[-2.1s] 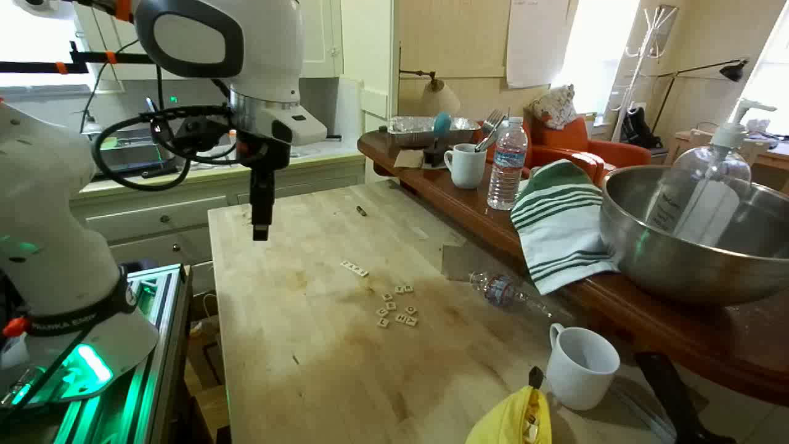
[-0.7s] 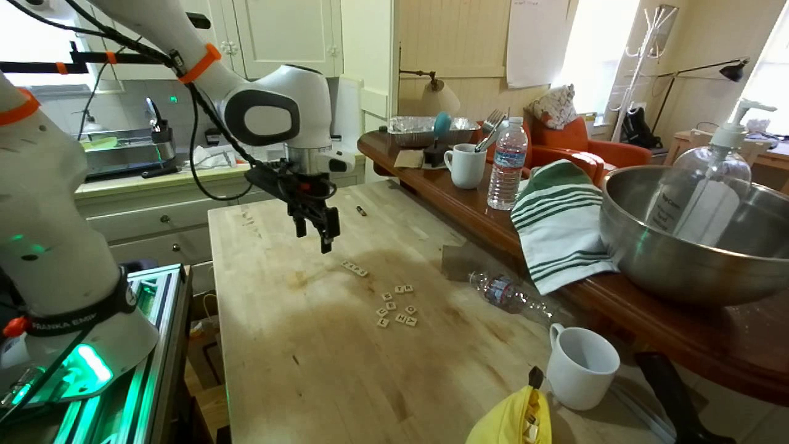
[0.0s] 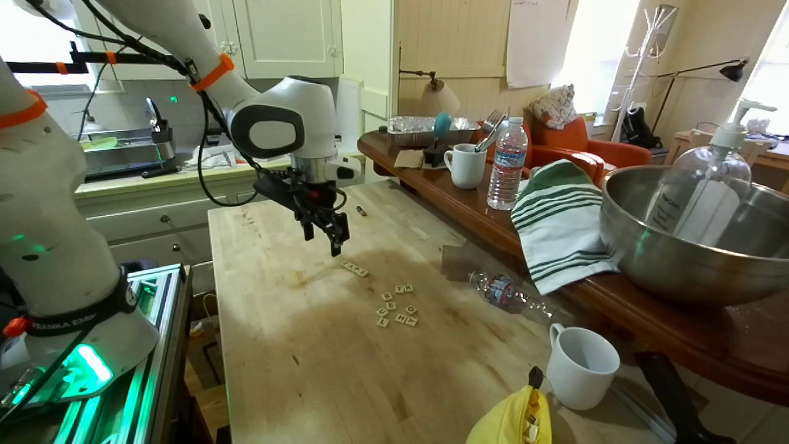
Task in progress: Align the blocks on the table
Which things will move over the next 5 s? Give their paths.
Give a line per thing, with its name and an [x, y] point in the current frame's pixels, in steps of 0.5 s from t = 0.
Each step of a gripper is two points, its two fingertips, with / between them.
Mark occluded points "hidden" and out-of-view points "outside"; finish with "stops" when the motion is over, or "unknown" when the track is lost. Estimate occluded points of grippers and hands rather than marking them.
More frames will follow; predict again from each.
cream letter tile: [345, 263] [345, 263] [345, 263] [345, 263] [345, 263] [349, 263] [354, 261] [367, 261] hidden hidden [376, 269]
gripper: [336, 254]/[311, 240] [343, 253]/[320, 237] [343, 256]/[329, 247] [343, 255]/[343, 254] [347, 260]/[347, 260] [350, 260]/[350, 260] [356, 258]/[356, 258] [367, 258]/[367, 258] [386, 280]/[386, 280] [390, 297]/[390, 297] [401, 282]/[401, 282]

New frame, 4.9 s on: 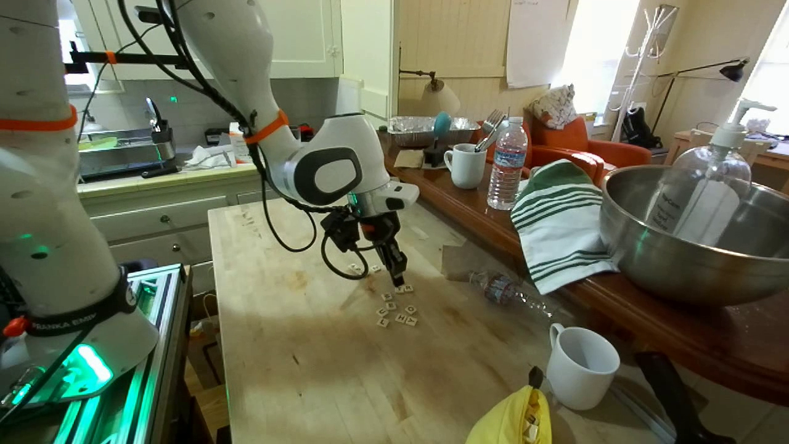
cream letter tile: [408, 289] [408, 289] [408, 289] [408, 289] [408, 289] [408, 289] [408, 289] [408, 289] [408, 289] [401, 284] [392, 278]
gripper: [399, 284]/[399, 284] [412, 278]/[412, 278] [418, 286]/[417, 285] [418, 285]/[418, 285] [416, 278]/[416, 278] [417, 278]/[417, 278] [410, 281]/[410, 281] [409, 284]/[409, 284] [410, 288]/[410, 287] [410, 286]/[410, 286] [399, 273]/[399, 273]

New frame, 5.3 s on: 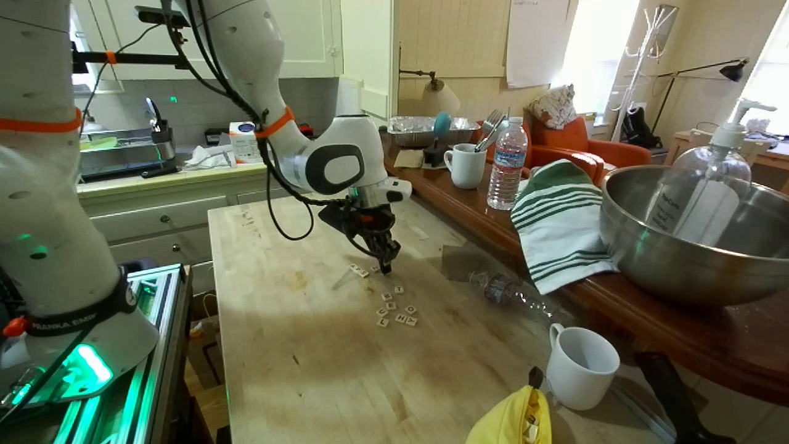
cream letter tile: [376, 269] hidden hidden hidden [362, 253] stops
cream letter tile: [386, 274] [380, 270] [374, 267] [364, 261] [352, 258] [349, 258] stops
gripper: [387, 272]/[387, 271] [377, 271]/[377, 271] [375, 268]/[375, 268] [366, 258]/[366, 257] [351, 256]/[351, 256] [350, 256]/[350, 255] [350, 256]/[350, 256] [348, 260]/[348, 259] [344, 260]/[344, 260] stops

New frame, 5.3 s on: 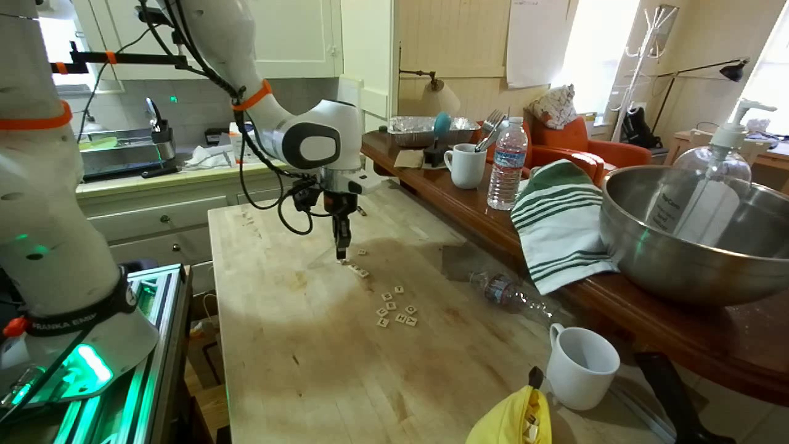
cream letter tile: [362, 253] [362, 253] [362, 253] [362, 253] [362, 253] [362, 253] [362, 253] [362, 253] [362, 253] [367, 254] [382, 262]
gripper: [342, 257]/[342, 257] [344, 261]/[344, 260] [346, 262]/[346, 262] [347, 263]/[347, 263] [351, 263]/[351, 263] [351, 264]/[351, 264] [352, 261]/[352, 261] [353, 252]/[353, 252] [361, 249]/[361, 249] [366, 250]/[366, 250] [383, 256]/[382, 256]

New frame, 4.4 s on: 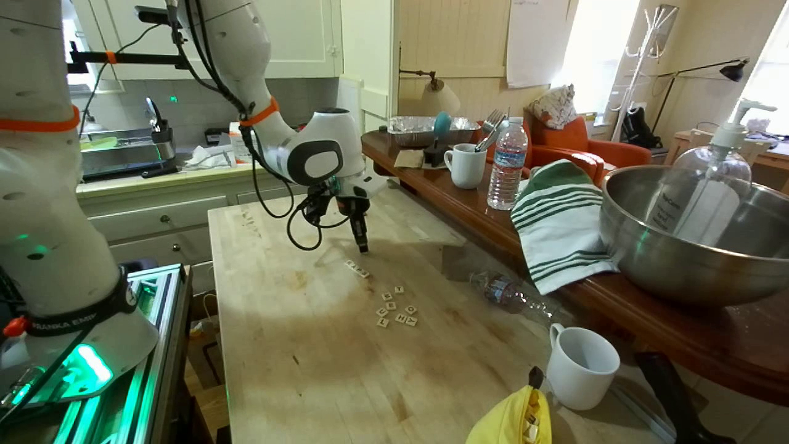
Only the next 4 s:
cream letter tile: [365, 253] [378, 258] [401, 277] [403, 284] stops
gripper: [365, 250]/[365, 250] [378, 254]/[378, 254] [402, 274]/[402, 274] [401, 287]/[401, 287] [381, 258]/[381, 258] [357, 253]/[352, 248] [361, 256]/[343, 243] stops

